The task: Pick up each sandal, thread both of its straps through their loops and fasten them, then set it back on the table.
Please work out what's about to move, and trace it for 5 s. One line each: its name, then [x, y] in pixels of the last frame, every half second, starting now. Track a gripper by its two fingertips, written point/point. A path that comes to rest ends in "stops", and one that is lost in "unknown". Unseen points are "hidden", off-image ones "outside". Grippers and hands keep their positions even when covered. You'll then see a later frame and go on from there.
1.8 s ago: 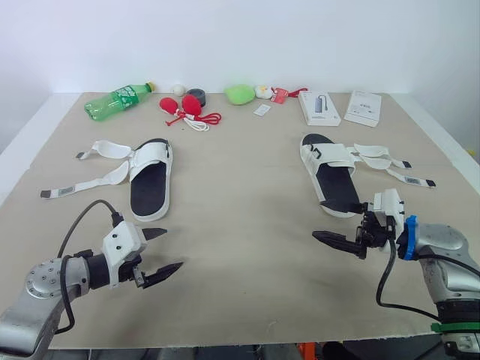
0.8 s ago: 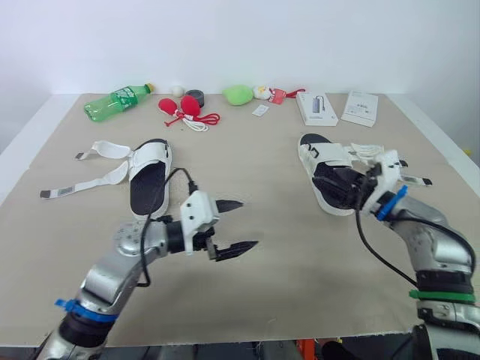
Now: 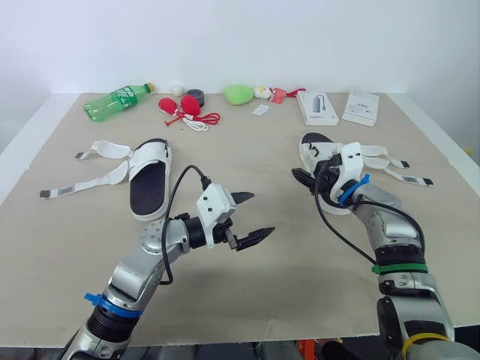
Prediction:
white and black strap sandal: [334, 172] [325, 168] [275, 219] stops
left gripper: [255, 195]/[275, 227] [251, 192]/[273, 221] [229, 193]/[247, 227] [228, 199]/[243, 231] [230, 221]/[232, 225] [231, 223]/[232, 227] [232, 225]/[232, 230] [233, 227]/[232, 232] stops
right gripper: [292, 170]/[317, 162] [303, 166]/[310, 162] [283, 241]/[287, 231] [283, 247]/[287, 236] [288, 182]/[288, 174] [278, 174]/[279, 168] [267, 165]/[270, 162] [257, 157]/[261, 155] [259, 177]/[263, 173] [262, 197]/[266, 190] [265, 218]/[269, 208]

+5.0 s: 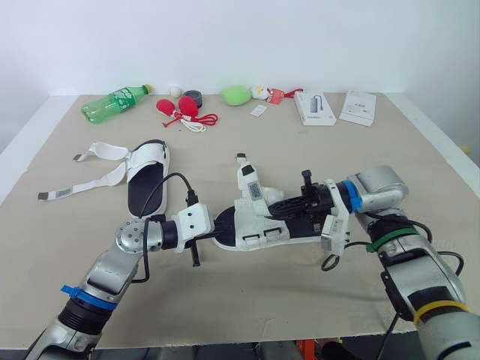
right gripper: [265, 218]/[269, 208] [263, 207]/[265, 198] [260, 208]/[261, 199] [262, 205]/[271, 224] [244, 214]/[250, 211] [231, 220]/[233, 200] [234, 217]/[236, 205] [236, 210]/[238, 206] [246, 213]/[246, 208] [255, 227]/[255, 221] [249, 227]/[252, 219]

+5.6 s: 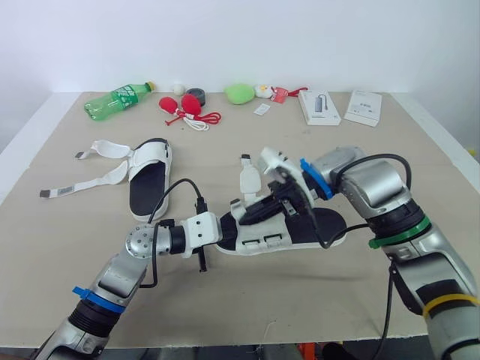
white and black strap sandal: [277, 225] [277, 224] [276, 224] [276, 225] [276, 225] [276, 225] [276, 222] [278, 216] [279, 210] stops
left gripper: [234, 234]/[233, 239] [234, 234]/[233, 240] [233, 235]/[233, 240] [233, 235]/[233, 240] [233, 234]/[233, 240] [235, 233]/[235, 239] [236, 229]/[236, 235] [237, 221]/[237, 226] [238, 213]/[238, 218] stops
right gripper: [239, 223]/[245, 211] [256, 220]/[258, 208] [264, 216]/[266, 209] [264, 207]/[271, 217] [284, 207]/[287, 208] [296, 246]/[291, 211] [282, 271]/[281, 243] [273, 234]/[273, 218] [264, 198]/[266, 193] stops

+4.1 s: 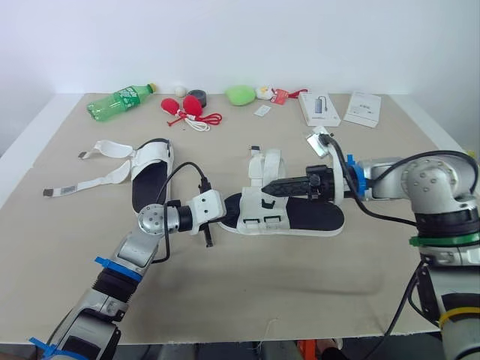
white and black strap sandal: [279, 209] [280, 209] [281, 209] [282, 209] [284, 212] [286, 216] [287, 216] [287, 216] [287, 218] [286, 217] [283, 213]
right gripper: [262, 191]/[264, 188] [263, 194]/[266, 191] [265, 197]/[267, 195] [266, 200]/[268, 198] [265, 205]/[268, 203] [265, 213]/[268, 211] [264, 218]/[266, 216] [266, 189]/[269, 187] [265, 215]/[268, 212] [271, 227]/[279, 220] [271, 235]/[277, 229]

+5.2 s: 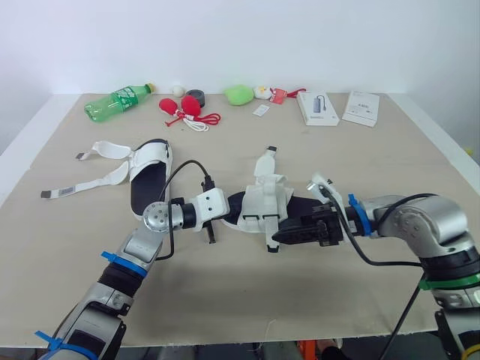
right gripper: [271, 238]/[277, 232] [273, 250]/[277, 247] [273, 261]/[279, 253] [273, 257]/[283, 249] [271, 219]/[285, 248] [261, 246]/[272, 257] [264, 220]/[270, 221] [263, 174]/[271, 168] [268, 167]/[282, 152] [273, 159]/[293, 136] [274, 173]/[286, 159]

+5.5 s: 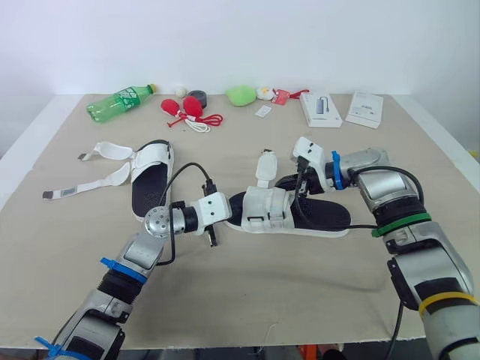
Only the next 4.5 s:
left gripper: [242, 211]/[243, 217] [239, 213]/[240, 219] [238, 215]/[238, 220] [234, 215]/[235, 220] stops
right gripper: [275, 186]/[278, 182] [275, 165]/[284, 156] [254, 159]/[258, 157] [247, 144]/[251, 142] [253, 149]/[256, 146] [255, 151]/[258, 148] [244, 153]/[248, 151] [243, 151]/[247, 150] [236, 160]/[241, 156] [234, 191]/[239, 192]

